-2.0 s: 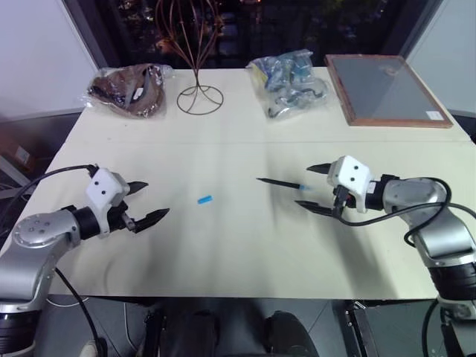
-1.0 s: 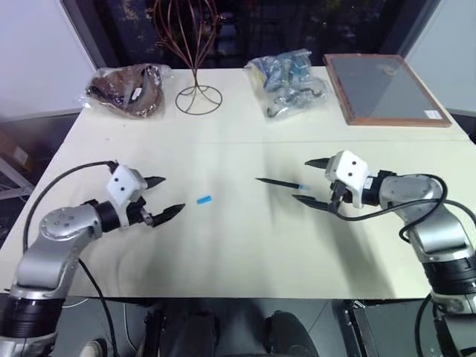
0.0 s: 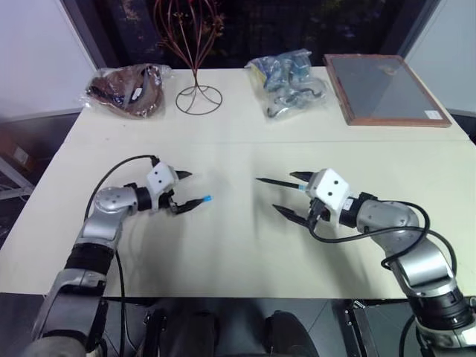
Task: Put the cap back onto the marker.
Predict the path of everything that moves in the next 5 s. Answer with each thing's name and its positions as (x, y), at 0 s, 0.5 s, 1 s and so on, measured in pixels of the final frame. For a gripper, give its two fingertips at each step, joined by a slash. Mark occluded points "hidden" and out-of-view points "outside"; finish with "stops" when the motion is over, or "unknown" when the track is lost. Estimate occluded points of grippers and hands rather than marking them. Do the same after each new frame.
blue marker cap: (205, 199) (205, 199) (204, 199) (203, 199) (200, 184) (196, 178) (189, 181) (189, 178) (193, 176) (207, 187) (215, 189)
black marker: (284, 184) (284, 184) (284, 184) (284, 184) (279, 183) (276, 183) (275, 183) (276, 183) (280, 186) (265, 179) (257, 184)
left gripper: (193, 174)/(205, 199) (201, 180)/(211, 207) (202, 188)/(210, 209) (205, 198)/(206, 202) (201, 182)/(203, 187) (196, 175)/(199, 181) (190, 178)/(193, 184) (190, 177)/(193, 181) (195, 173)/(197, 178) (208, 184)/(209, 190) (216, 185)/(217, 192)
right gripper: (289, 173)/(272, 205) (290, 173)/(272, 203) (289, 172)/(271, 201) (289, 171)/(271, 201) (285, 158)/(275, 189) (279, 160)/(271, 186) (280, 170)/(274, 195) (278, 181)/(277, 186) (283, 184)/(281, 188) (268, 176)/(268, 182) (262, 180)/(262, 186)

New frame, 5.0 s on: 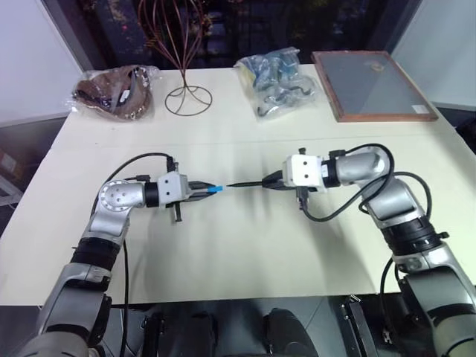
blue marker cap: (215, 189) (216, 188) (217, 190) (216, 193) (215, 192) (217, 192) (219, 193) (221, 194) stops
black marker: (257, 184) (254, 186) (254, 186) (256, 187) (256, 187) (253, 188) (251, 189) (249, 191) (247, 194) stops
left gripper: (216, 185)/(217, 192) (217, 184)/(219, 191) (218, 186)/(219, 193) (217, 189)/(218, 196) (216, 189)/(217, 196) (218, 189)/(219, 196) (220, 190)/(221, 196) stops
right gripper: (262, 180)/(262, 186) (259, 182)/(260, 188) (259, 182)/(260, 188) (260, 183)/(261, 189) (260, 183)/(261, 189) (259, 185)/(259, 190) (257, 186)/(257, 191) (255, 188)/(256, 194) (255, 191)/(255, 196) stops

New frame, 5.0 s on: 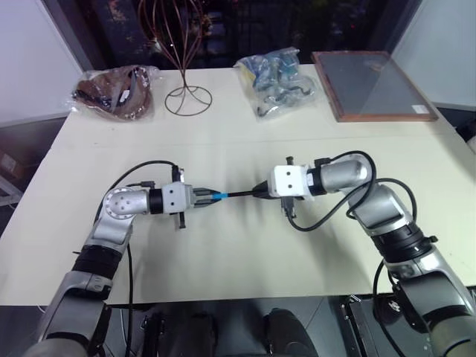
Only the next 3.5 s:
blue marker cap: (220, 196) (219, 199) (219, 199) (250, 178) (281, 157) (312, 172) (312, 173) (316, 173)
black marker: (245, 193) (243, 196) (244, 196) (270, 183) (297, 171) (323, 190) (323, 192) (326, 194)
left gripper: (221, 193)/(222, 199) (220, 195)/(221, 202) (220, 195)/(221, 202) (202, 183)/(213, 197) (183, 172)/(205, 193) (182, 174)/(207, 196) (185, 174)/(208, 197) (216, 159)/(230, 189)
right gripper: (251, 190)/(252, 196) (250, 192)/(251, 198) (251, 192)/(251, 198) (276, 183)/(275, 188) (302, 174)/(299, 178) (327, 190)/(323, 193) (334, 186)/(318, 200) (352, 168)/(328, 198)

